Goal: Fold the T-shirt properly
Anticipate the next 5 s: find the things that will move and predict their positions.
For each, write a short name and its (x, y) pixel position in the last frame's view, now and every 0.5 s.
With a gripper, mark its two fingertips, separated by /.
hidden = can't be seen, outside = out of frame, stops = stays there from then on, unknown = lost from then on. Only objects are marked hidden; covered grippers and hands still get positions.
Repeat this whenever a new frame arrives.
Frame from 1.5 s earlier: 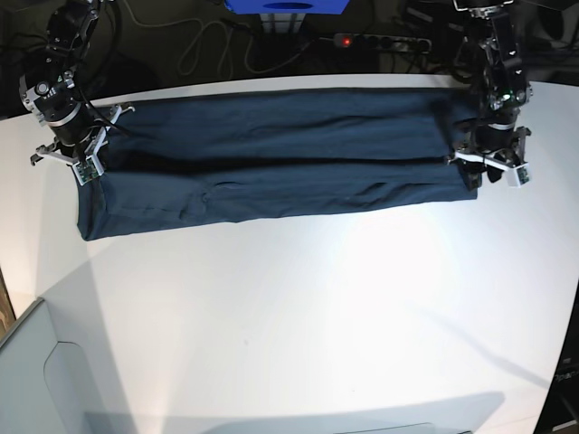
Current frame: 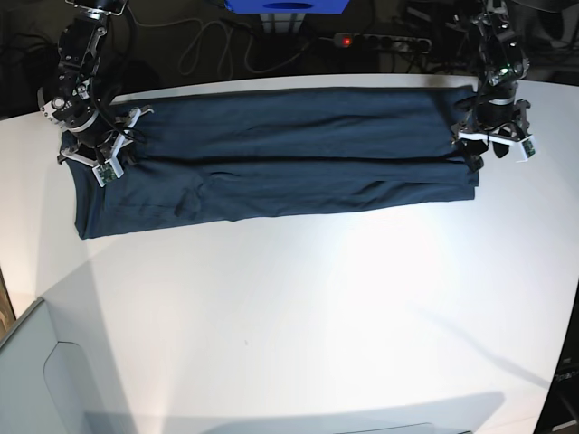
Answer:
robot's left gripper: (509, 157)/(486, 170) (491, 151)/(468, 163) (490, 157)/(473, 166) (506, 187)/(483, 200) (503, 186)/(481, 200) (494, 180)/(480, 189) (493, 184)/(484, 190) (495, 190)/(494, 190) (496, 169)/(495, 169) (501, 173)/(500, 173) (500, 172)/(499, 172)
robot's right gripper: (126, 169)/(115, 174) (127, 169)/(116, 174) (127, 170)/(116, 175) (127, 174)/(116, 179) (127, 173)/(116, 178) (127, 173)/(116, 178) (127, 173)/(116, 178) (127, 174)/(116, 179) (127, 174)/(116, 179) (112, 185)/(100, 190) (157, 190)/(137, 202)

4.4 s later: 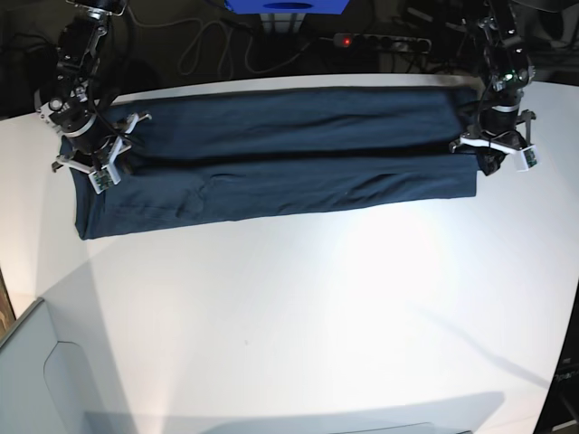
robot's right gripper: (122, 178)/(111, 182) (142, 188)/(129, 195) (209, 185)/(180, 211) (236, 184)/(214, 211) (231, 186)/(219, 200) (226, 184)/(216, 197) (221, 183)/(221, 184) (221, 180)/(220, 181) (227, 182)/(209, 204) (225, 184)/(211, 201) (223, 182)/(215, 192)

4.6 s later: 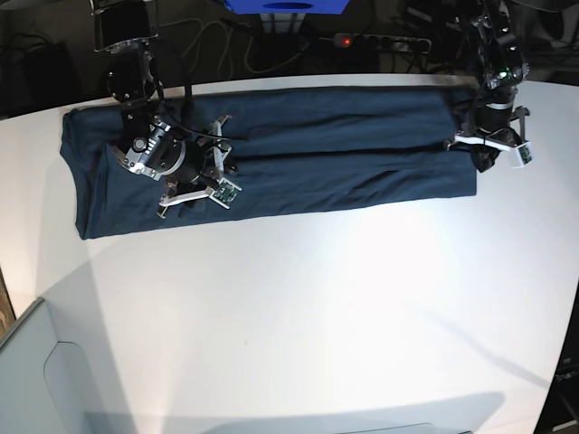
dark blue T-shirt: (271, 156) (271, 155) (271, 155) (270, 153) (270, 153) (270, 152) (270, 152) (270, 152) (270, 152) (273, 158) (241, 157)
robot's left gripper: (495, 169)/(494, 170) (495, 170)/(494, 171) (497, 171)/(496, 171) (498, 171)/(497, 172) (498, 170)/(497, 171) (500, 158)/(492, 162) (506, 152)/(485, 162) (487, 150)/(466, 159) (478, 152)/(476, 153) (487, 183)/(484, 184) (386, 198)/(382, 198)
robot's right gripper: (225, 184)/(212, 200) (221, 187)/(219, 188) (218, 172)/(217, 174) (218, 154)/(217, 155) (223, 157)/(211, 172) (205, 172)/(184, 196) (205, 164)/(185, 187) (205, 164)/(185, 187) (205, 168)/(184, 191) (142, 190)/(117, 206) (120, 190)/(94, 204)

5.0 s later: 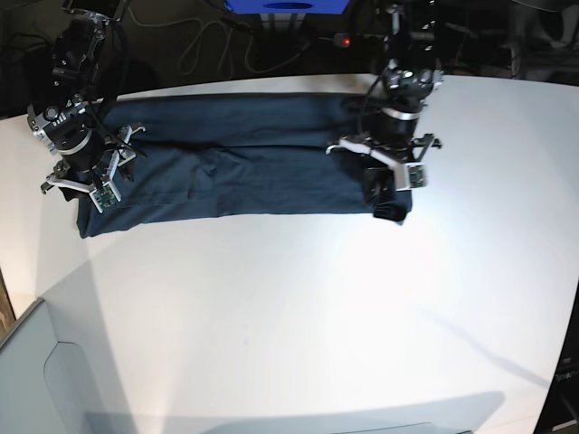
dark blue T-shirt: (241, 157) (230, 158) (220, 158) (212, 158) (212, 158) (212, 158) (212, 158) (215, 161) (216, 163) (227, 164) (253, 162)
robot's left gripper: (386, 198)/(382, 198) (277, 191)/(273, 190) (260, 192)/(256, 191) (245, 196)/(241, 195) (252, 206)/(225, 195) (233, 171)/(211, 157) (215, 182)/(192, 165) (351, 207)/(324, 200) (410, 194)/(386, 196) (383, 189)/(359, 188) (382, 193)/(359, 193)
robot's right gripper: (120, 190)/(94, 204) (120, 191)/(94, 204) (120, 190)/(94, 204) (121, 188)/(95, 201) (121, 187)/(95, 201) (112, 201)/(82, 214) (95, 207)/(60, 213) (105, 192)/(73, 194) (102, 196)/(97, 197) (114, 213)/(112, 214) (217, 207)/(215, 209)

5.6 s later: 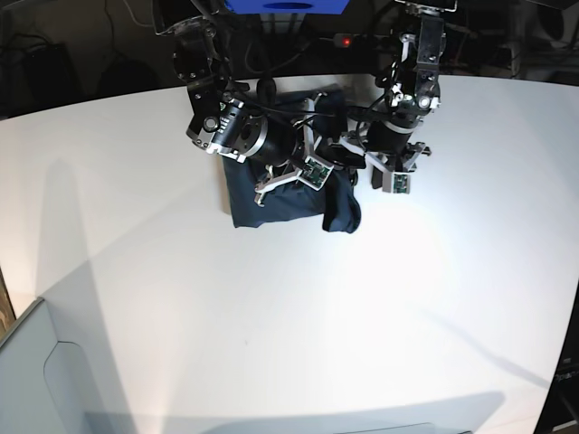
robot's left gripper: (384, 192)/(360, 192) (384, 193)/(360, 193) (384, 193)/(361, 193) (385, 194)/(361, 193) (451, 193)/(427, 196) (482, 188)/(459, 194) (481, 182)/(458, 188) (479, 181)/(456, 187) (478, 178)/(455, 184) (385, 174)/(353, 178) (353, 181)/(331, 183)
robot's right gripper: (328, 178)/(326, 181) (281, 200)/(279, 203) (291, 195)/(289, 198) (316, 175)/(295, 206) (259, 213)/(229, 240) (297, 155)/(274, 185) (282, 186)/(255, 219) (320, 120)/(302, 154) (283, 160)/(257, 194) (252, 175)/(222, 204) (251, 162)/(222, 191)

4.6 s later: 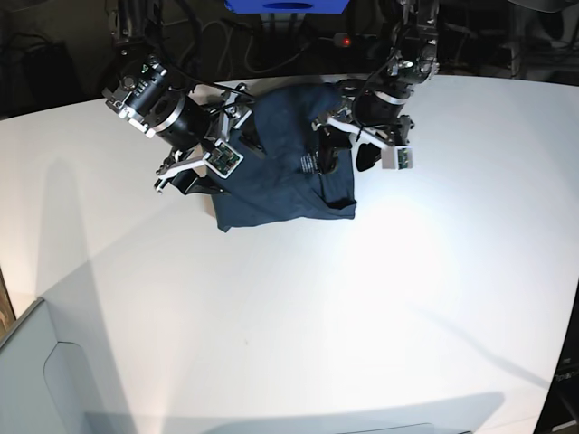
dark blue T-shirt: (281, 156) (282, 155) (291, 155) (299, 154) stops
robot's left gripper: (373, 173)/(341, 176) (348, 184)/(335, 185) (362, 177)/(360, 177) (374, 170)/(359, 172) (382, 177)/(363, 179) (397, 182)/(378, 187) (382, 183)/(372, 185) (383, 194)/(382, 194) (384, 184)/(381, 185) (406, 165)/(387, 170) (385, 157)/(365, 162)
robot's right gripper: (251, 170)/(222, 199) (246, 161)/(217, 189) (239, 161)/(210, 189) stops

